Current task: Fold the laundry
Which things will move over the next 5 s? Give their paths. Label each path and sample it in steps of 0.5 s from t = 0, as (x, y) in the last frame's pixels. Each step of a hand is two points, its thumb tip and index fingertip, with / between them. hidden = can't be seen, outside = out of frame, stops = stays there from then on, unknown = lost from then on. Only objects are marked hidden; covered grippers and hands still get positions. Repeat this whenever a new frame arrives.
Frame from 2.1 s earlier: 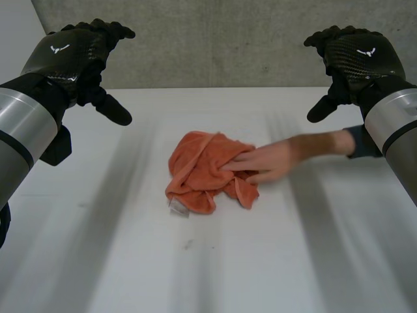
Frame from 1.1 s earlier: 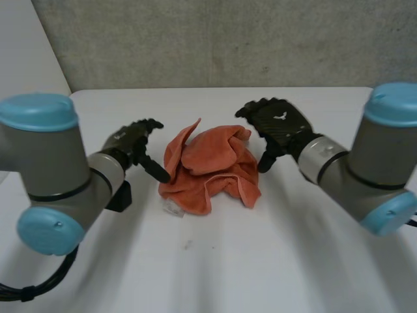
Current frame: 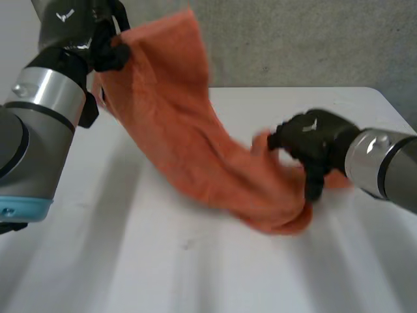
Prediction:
orange towel: (202, 140) (199, 127) (187, 139) (210, 163) (216, 188) (212, 187) (212, 187) (212, 187) (211, 181) (223, 186) (263, 175)
left robot hand: (124, 53)/(126, 33) (120, 7)/(124, 0) outside (109, 155)/(114, 134) (151, 220)/(168, 161) (143, 242)/(158, 204) (135, 248)/(145, 209) (132, 243)/(141, 209) (122, 213)/(128, 186) (115, 173)/(124, 143) (126, 148)/(137, 105)
right robot hand: (312, 198)/(270, 145) (268, 183)/(250, 134) (255, 188)/(245, 163) (275, 169)/(261, 146) (268, 199)/(252, 179) (268, 206)/(253, 186) (269, 208)/(254, 189) (269, 210)/(253, 191) (278, 200)/(262, 180) (293, 183)/(274, 160) (301, 151)/(282, 124)

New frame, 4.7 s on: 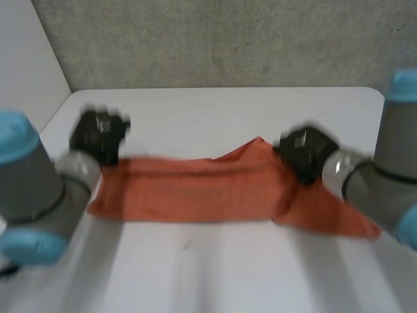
orange towel: (231, 191) (285, 164) (308, 151) (286, 158) (240, 191) (219, 206) (218, 205) (218, 205) (221, 202) (226, 196) (232, 121)
left robot hand: (116, 155)/(127, 125) (133, 144)/(143, 91) (182, 168)/(197, 109) (184, 155)/(196, 120) (161, 167)/(170, 149) (164, 181)/(179, 144) (144, 195)/(157, 149) (133, 209)/(141, 173) (128, 191)/(134, 165) (114, 159)/(120, 142) outside
right robot hand: (298, 176)/(278, 153) (303, 135)/(284, 104) (307, 86)/(290, 56) (312, 100)/(295, 74) (303, 178)/(283, 157) (291, 210)/(273, 188) (287, 213)/(271, 188) (286, 221)/(269, 196) (296, 212)/(277, 187) (313, 193)/(292, 168) outside

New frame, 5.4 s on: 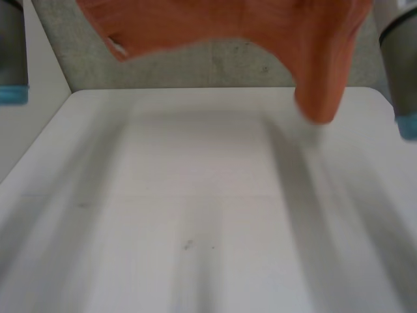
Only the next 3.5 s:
orange towel: (238, 23) (233, 96) (229, 169) (228, 183) (227, 180) (221, 178) (208, 179) (197, 181)
left robot hand: outside outside (96, 170)/(101, 156) (96, 172)/(100, 159) (91, 169)/(94, 156) (83, 166)/(86, 153) (75, 170)/(79, 157) (69, 173)/(74, 160)
right robot hand: outside outside (285, 161)/(253, 138) (266, 180)/(247, 169) (278, 167)/(266, 159) (299, 147)/(287, 132) (299, 153)/(287, 127) (299, 158)/(287, 123)

